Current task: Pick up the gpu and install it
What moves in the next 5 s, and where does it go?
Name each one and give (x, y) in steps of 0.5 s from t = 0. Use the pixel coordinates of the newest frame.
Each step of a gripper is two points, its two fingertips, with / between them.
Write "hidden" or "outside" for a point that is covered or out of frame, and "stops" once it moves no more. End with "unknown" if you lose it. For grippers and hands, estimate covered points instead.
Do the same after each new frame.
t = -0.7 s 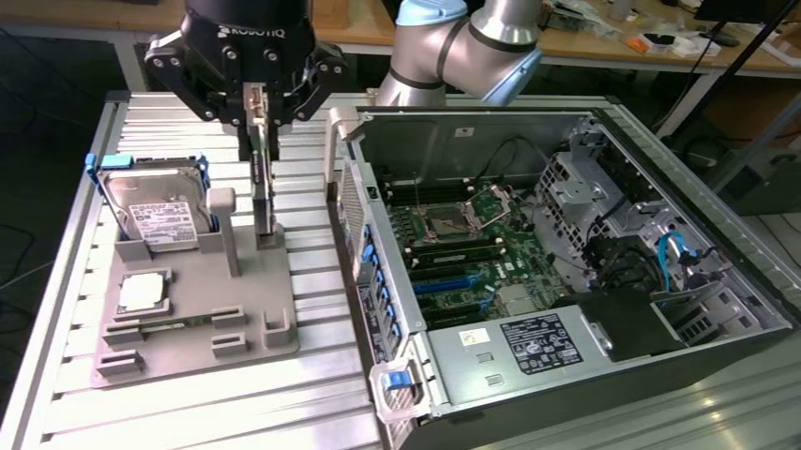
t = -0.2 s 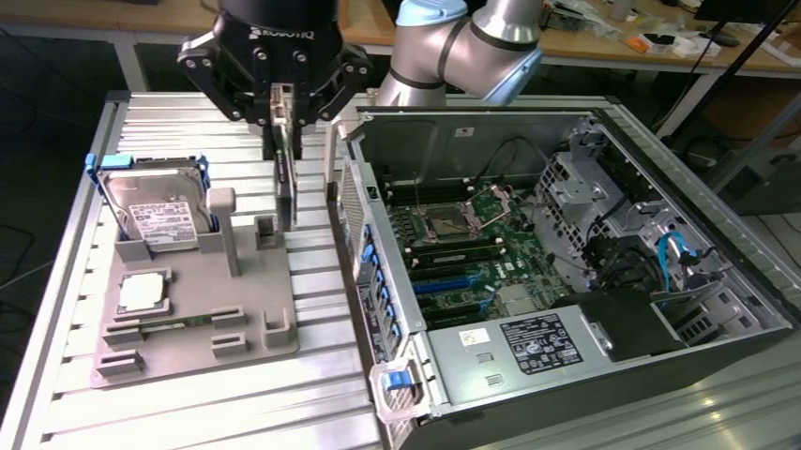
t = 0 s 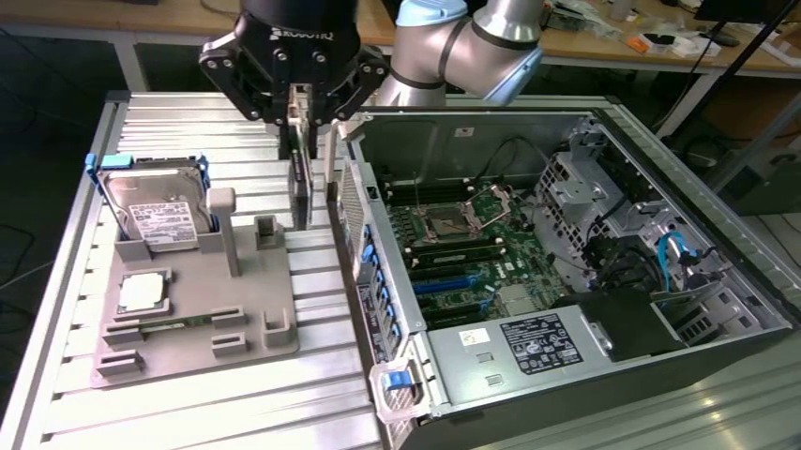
graphics card: (299, 165) (322, 164) (341, 163) (355, 162) (366, 162) (377, 161) (388, 160) (403, 159) (417, 158) (434, 157) (457, 155)
gripper: (303, 153)/(283, 153) (330, 151)/(310, 152) (350, 150)/(331, 151) (362, 150)/(344, 150) (370, 148)/(352, 149) (381, 148)/(363, 148) (392, 147)/(374, 148) (404, 147)/(387, 147) (420, 146)/(403, 147) (439, 146)/(422, 146) (462, 145)/(447, 145)

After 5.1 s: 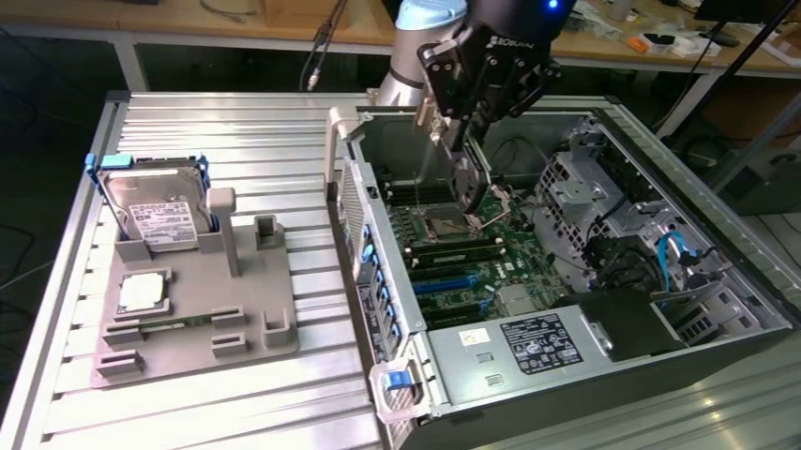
graphics card: (462, 155) (477, 153) (493, 152) (510, 151) (527, 150) stops
gripper: (467, 145)/(451, 145) (487, 144)/(472, 144) (506, 143)/(491, 144) (523, 143)/(508, 143) (539, 142)/(525, 143) stops

